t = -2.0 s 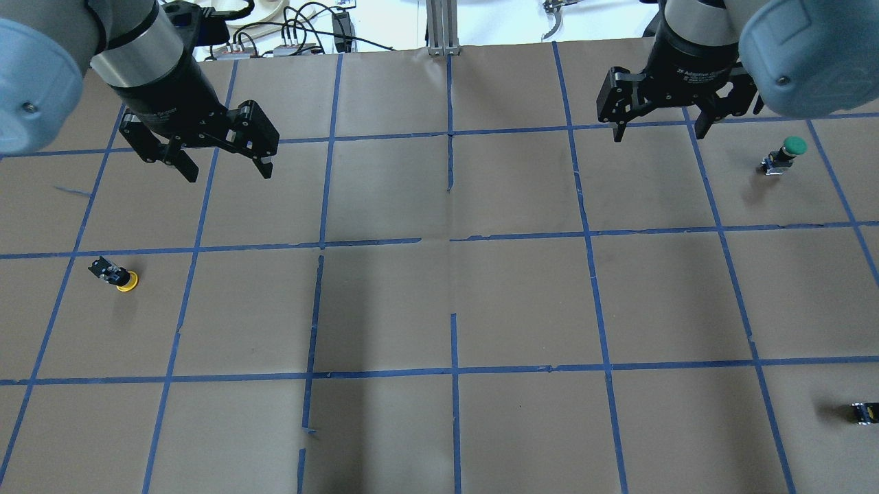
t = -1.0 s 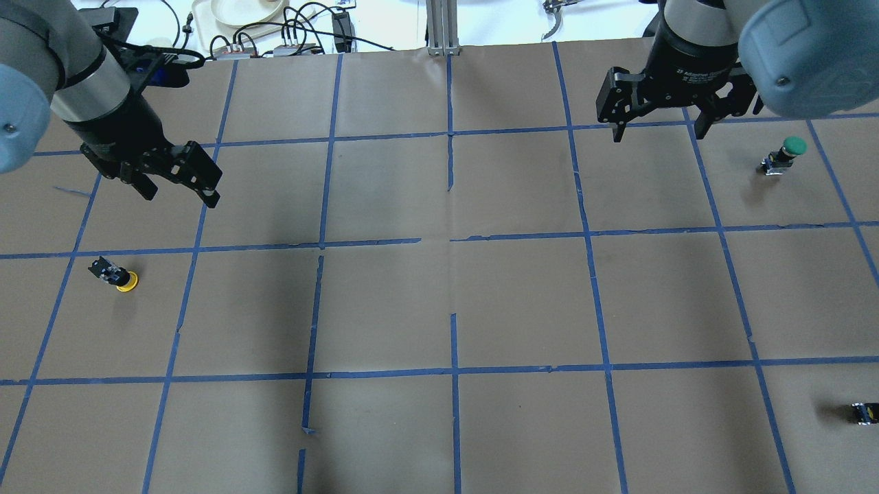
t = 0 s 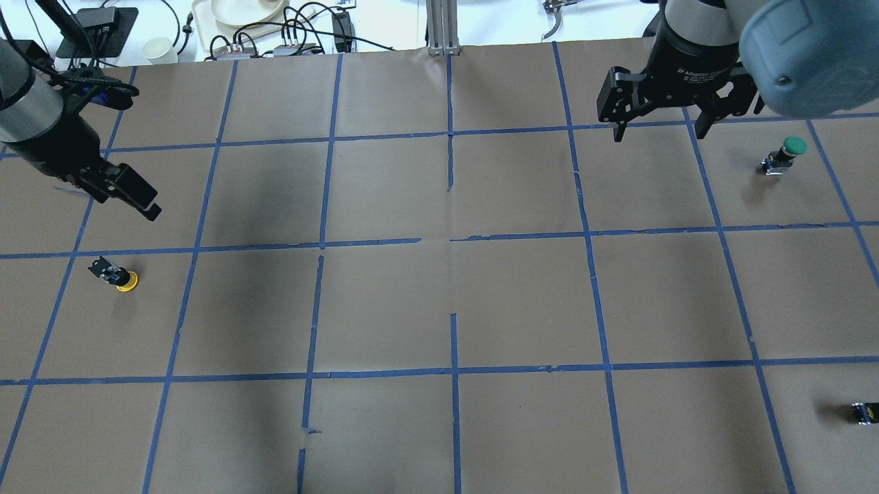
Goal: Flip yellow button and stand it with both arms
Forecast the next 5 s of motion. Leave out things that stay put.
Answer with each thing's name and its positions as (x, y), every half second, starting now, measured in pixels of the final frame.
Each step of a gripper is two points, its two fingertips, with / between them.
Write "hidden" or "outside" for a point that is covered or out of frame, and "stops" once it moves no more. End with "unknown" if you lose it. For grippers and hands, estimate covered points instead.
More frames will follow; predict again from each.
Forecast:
robot's left gripper: (108, 199)/(155, 214) (77, 220)/(116, 238) (70, 240)/(105, 261) (74, 243)/(107, 266) (77, 242)/(109, 267) (76, 240)/(108, 266) (73, 237)/(105, 264) (72, 239)/(101, 268) (83, 250)/(108, 280) (91, 258)/(117, 285) (97, 262)/(120, 287)

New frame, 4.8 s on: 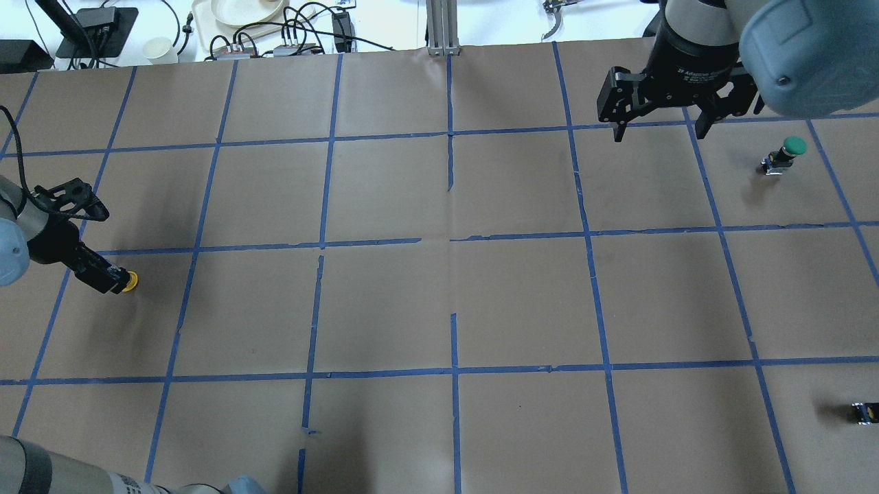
yellow push button: (114, 274) (114, 274) (167, 257) (227, 237) (287, 216) (346, 185) (404, 155) (447, 130) (477, 110) (481, 101) (482, 98)
robot's left gripper: (94, 260)/(119, 287) (101, 263)/(119, 281) (106, 251)/(119, 263) (164, 213)/(177, 224) (275, 207)/(285, 215) (332, 194)/(338, 194) (387, 158)/(389, 149) (439, 137)/(440, 119) (466, 120)/(465, 97) (470, 110)/(468, 86) (470, 107)/(469, 83)
robot's right gripper: (620, 135)/(695, 133) (621, 135)/(696, 133) (621, 135)/(696, 133) (621, 135)/(697, 133) (623, 134)/(698, 132) (627, 133)/(703, 131) (618, 126)/(692, 131) (611, 100)/(672, 132) (592, 78)/(631, 139) (565, 34)/(581, 110) (515, 37)/(528, 116)

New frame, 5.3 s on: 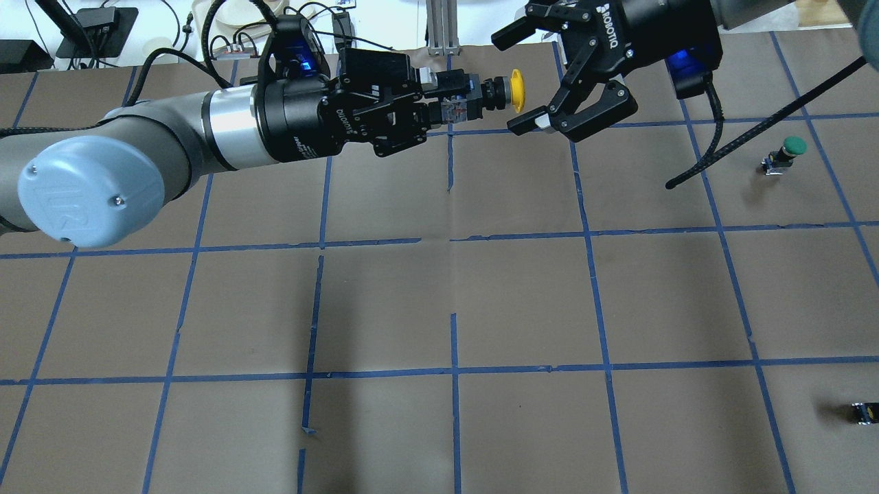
yellow push button: (482, 96) (482, 92) (491, 94) (509, 97) (533, 105) (620, 182) (704, 221) (744, 214) (794, 218) (822, 238) (835, 270)
robot's left gripper: (470, 106)/(469, 82) (470, 105)/(469, 81) (470, 112)/(468, 82) (453, 125)/(450, 73) (419, 156)/(434, 113) (365, 176)/(398, 151) (312, 186)/(358, 181) (270, 178)/(323, 187) (245, 167)/(304, 174) (173, 163)/(242, 161) (151, 157)/(225, 151)
robot's right gripper: (493, 48)/(508, 127) (484, 68)/(494, 119) (487, 81)/(493, 114) (494, 55)/(500, 89) (527, 89)/(544, 119) (601, 167)/(628, 177) (679, 216)/(703, 205) (728, 218)/(739, 198) (783, 226)/(782, 204) (833, 251)/(827, 229) (842, 285)/(837, 263)

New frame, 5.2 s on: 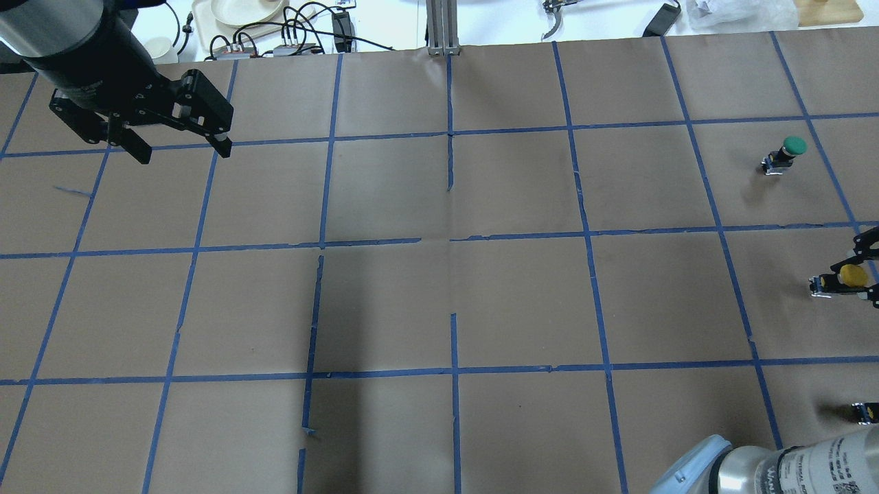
robot's left gripper: (152, 157)/(225, 151) (150, 129)/(223, 124) (135, 114)/(212, 109) (129, 126)/(207, 122) (133, 133)/(211, 128) (130, 131)/(207, 129) (146, 125)/(219, 122) (152, 125)/(224, 117) (161, 127)/(231, 118) (177, 139)/(245, 129) (185, 146)/(256, 140)
robot's right gripper: (839, 290)/(834, 269) (835, 301)/(829, 275) (870, 313)/(855, 266) outside/(874, 218) (795, 220)/(814, 174) (694, 184)/(741, 152) (653, 164)/(720, 151) (606, 139)/(688, 132) (578, 111)/(659, 107) stops

